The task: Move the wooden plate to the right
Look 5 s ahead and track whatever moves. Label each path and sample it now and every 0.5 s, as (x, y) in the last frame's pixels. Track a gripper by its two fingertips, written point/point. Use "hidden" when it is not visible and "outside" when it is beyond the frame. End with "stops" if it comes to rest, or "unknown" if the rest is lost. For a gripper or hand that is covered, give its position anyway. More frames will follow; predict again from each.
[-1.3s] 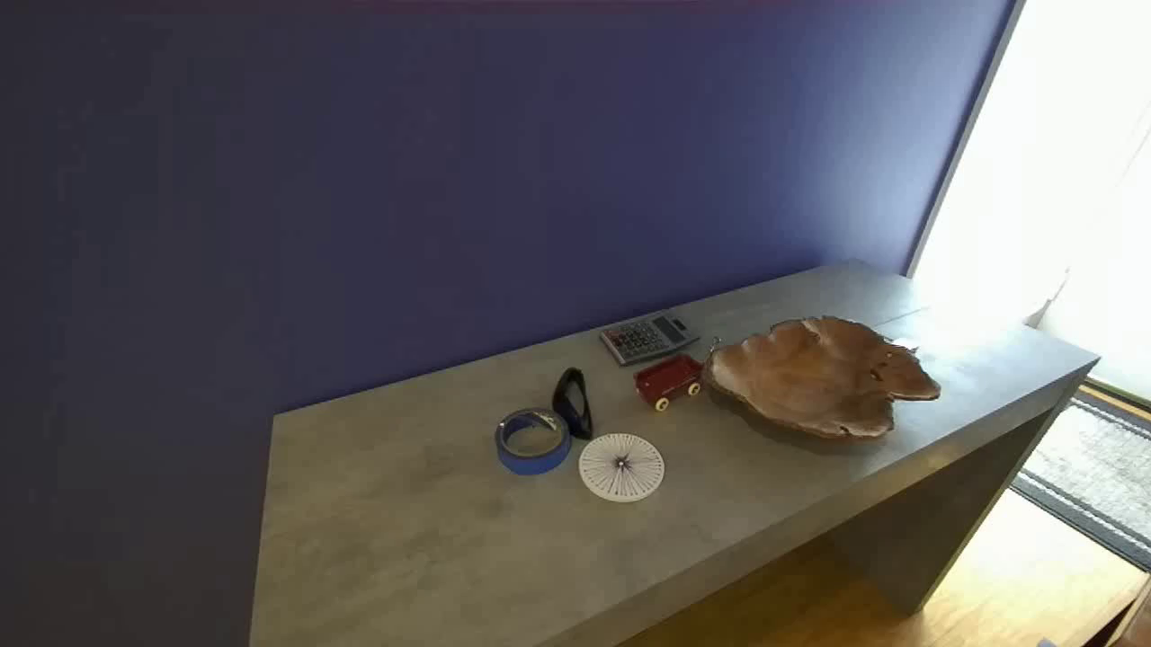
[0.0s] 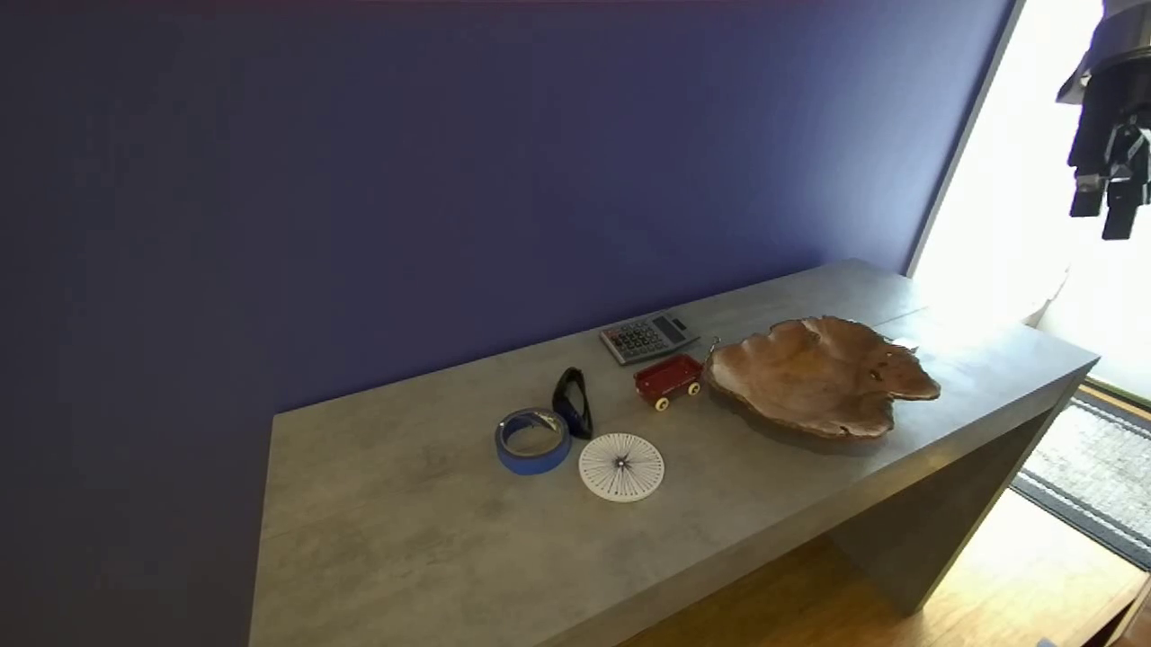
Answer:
wooden plate: (818, 377) (818, 377) (818, 377) (818, 377) (818, 377) (818, 377) (819, 378) (820, 379) (842, 365) (845, 308) (871, 288)
gripper: (1115, 240)/(1084, 220) (1055, 243)/(1034, 220) (986, 274)/(977, 236) (968, 283)/(960, 245) (935, 327)/(919, 291) (902, 364)/(889, 335) (877, 366)/(870, 352) (868, 366)/(866, 362) (886, 353)/(884, 349) (901, 312)/(898, 306) (929, 295)/(926, 289)

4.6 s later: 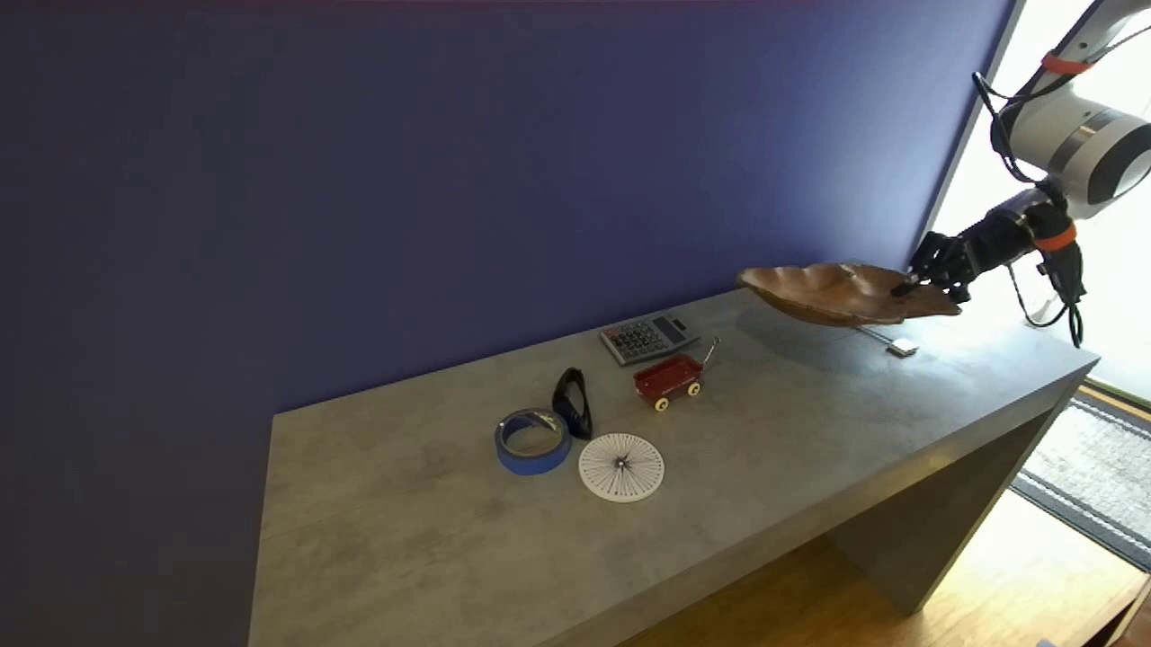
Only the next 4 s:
wooden plate: (845, 295) (878, 286) (910, 277) (915, 282) (921, 288) (923, 292) stops
gripper: (901, 306)/(898, 300) (943, 291)/(940, 285) (973, 290)/(971, 284) (995, 282)/(992, 276) (989, 304)/(986, 298) (983, 314)/(980, 308) (1004, 318)/(990, 293) (1076, 304)/(1045, 268) (1026, 274)/(1011, 232)

